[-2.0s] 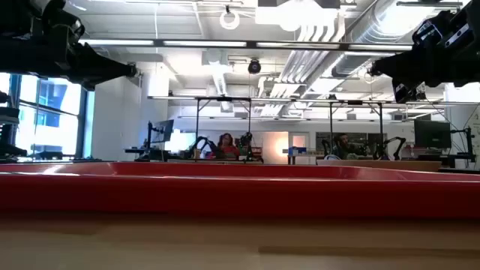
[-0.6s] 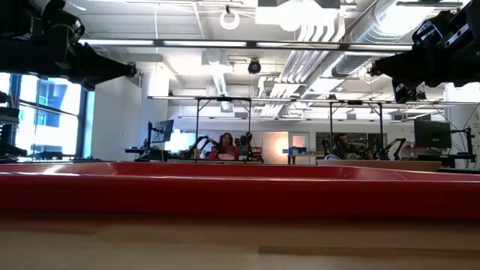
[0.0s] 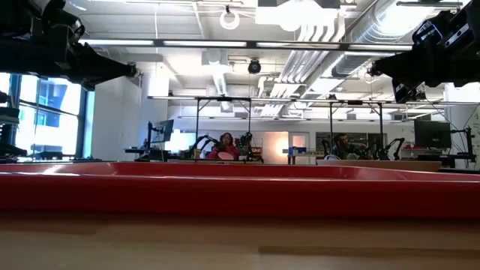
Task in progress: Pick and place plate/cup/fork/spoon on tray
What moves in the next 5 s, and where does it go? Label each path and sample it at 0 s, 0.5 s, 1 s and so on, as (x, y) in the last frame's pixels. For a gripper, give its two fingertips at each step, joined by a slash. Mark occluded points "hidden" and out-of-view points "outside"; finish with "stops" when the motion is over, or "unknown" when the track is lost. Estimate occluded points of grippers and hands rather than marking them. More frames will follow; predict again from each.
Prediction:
robot's left gripper: (132, 71)/(132, 71) (132, 71)/(132, 71) (132, 69)/(132, 69) (132, 71)/(132, 71) (132, 53)/(132, 53) (158, 57)/(161, 52) (237, 68)/(244, 59) (275, 96)/(284, 89) (309, 115)/(317, 108) (318, 138)/(328, 132) (321, 143)/(331, 138)
robot's right gripper: (377, 67)/(377, 67) (377, 67)/(377, 67) (377, 67)/(377, 67) (377, 62)/(377, 62) (369, 47)/(369, 47) (361, 79)/(361, 79) (359, 104)/(359, 104) (364, 110)/(364, 110) (364, 112)/(364, 112) (363, 116)/(363, 116) (361, 105)/(361, 105)

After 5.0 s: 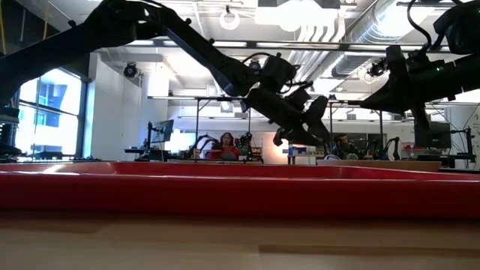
red tray: (240, 190) (240, 190) (240, 190) (240, 190) (240, 190) (240, 190) (240, 190) (239, 195) (236, 207) stops
robot's left gripper: (321, 143)/(331, 138) (310, 132)/(320, 130) (278, 100)/(287, 96) (268, 83)/(275, 74) (273, 85)/(278, 78) (276, 104)/(281, 99) (264, 133)/(270, 132) (236, 160)/(239, 159) (173, 111)/(173, 110) outside outside
robot's right gripper: (361, 105)/(361, 105) (350, 88)/(350, 88) (345, 80)/(345, 80) (378, 113)/(386, 113) (382, 128)/(391, 128) (392, 146)/(402, 144) (351, 142)/(360, 143) (336, 132)/(344, 133) (331, 124)/(337, 124) (325, 127)/(330, 128) (315, 114)/(321, 116)

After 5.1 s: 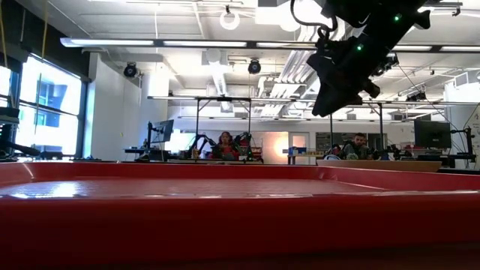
pink faceted translucent cup: hidden hidden hidden (33, 71) (70, 118) (102, 131) (123, 130) (125, 144) (137, 150) (146, 149) (143, 149)
robot's left gripper: outside outside outside (70, 51)/(70, 51) (101, 109)/(101, 109) (124, 113)/(123, 113) (144, 118)/(142, 118) (143, 130)/(143, 130) (130, 101)/(130, 101) (85, 126)/(82, 126) (98, 170)/(96, 170)
robot's right gripper: (314, 113)/(321, 115) (310, 111)/(317, 113) (310, 110)/(316, 112) (323, 119)/(329, 119) (336, 125)/(342, 125) (350, 130)/(356, 129) stops

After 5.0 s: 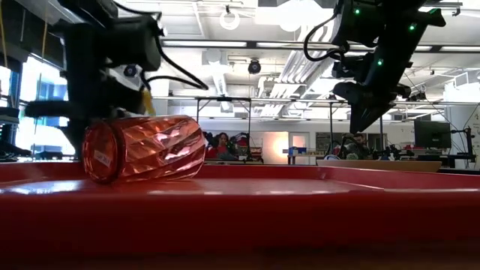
red tray: (236, 206) (239, 197) stops
pink faceted translucent cup: (143, 149) (148, 149) (135, 150) (128, 150) (121, 151) (116, 151) (113, 151) (106, 151) (134, 134) (139, 117) (135, 127)
robot's left gripper: (98, 170)/(96, 170) (149, 134)/(149, 134) (201, 109)/(197, 103) (181, 134)/(171, 121) (156, 129)/(148, 113) (160, 128)/(155, 118) (155, 136)/(146, 121) (138, 137)/(132, 126) (139, 118)/(138, 117) (149, 84)/(149, 84) (147, 108)/(146, 107)
robot's right gripper: (352, 132)/(359, 131) (354, 133)/(360, 132) (354, 134)/(359, 133) (349, 133)/(354, 132) (354, 140)/(358, 139) (355, 142)/(359, 141) (355, 142)/(359, 141) (353, 140)/(358, 139) (354, 141)/(358, 140) (349, 139)/(354, 138) (325, 125)/(331, 126)

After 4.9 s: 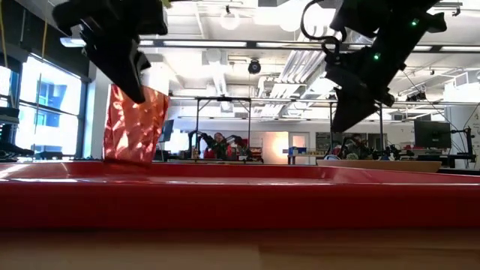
pink faceted translucent cup: (135, 124) (137, 135) stops
round peach plate: (379, 167) (379, 167) (379, 167) (379, 167) (379, 167) (379, 167) (379, 167) (387, 153) (372, 163) (357, 161) (341, 147)
robot's left gripper: (143, 103)/(142, 103) (141, 112)/(138, 109) (168, 68)/(169, 58) (218, 49)/(221, 39) (233, 55)/(239, 48) (221, 75)/(228, 74) (219, 83)/(225, 82) (219, 83)/(225, 82) (221, 79)/(227, 78) stops
robot's right gripper: (333, 130)/(338, 131) (321, 122)/(327, 124) (345, 128)/(351, 128) (395, 131)/(403, 129) (420, 130)/(431, 128) (424, 132)/(436, 130) (433, 147)/(444, 145) (439, 177)/(449, 175) (419, 166)/(429, 166) (419, 176)/(422, 176) (393, 141)/(393, 141)

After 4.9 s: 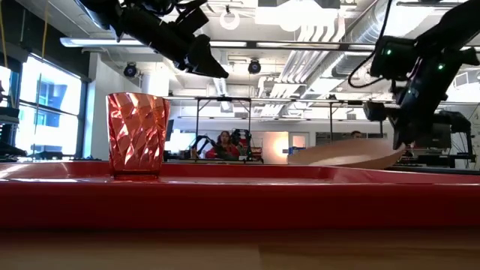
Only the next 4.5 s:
round peach plate: (347, 155) (321, 116) (297, 82) (288, 116) (270, 136) (258, 147) (250, 157) (245, 161) (241, 164) (207, 164)
robot's left gripper: (222, 76)/(228, 76) (229, 74)/(236, 74) (233, 65)/(240, 64) (226, 29)/(232, 26) (222, 31)/(229, 29) (222, 33)/(229, 31) (222, 34)/(229, 32) (217, 44)/(225, 44) (203, 51)/(211, 52) (197, 46)/(206, 45)
robot's right gripper: (395, 147)/(395, 147) (370, 108)/(370, 108) (341, 74)/(341, 74) (331, 120)/(331, 120) (324, 142)/(324, 142) (309, 148)/(309, 148) (312, 154)/(312, 154) (305, 148)/(315, 156) (313, 155)/(323, 162) (305, 141)/(311, 152)

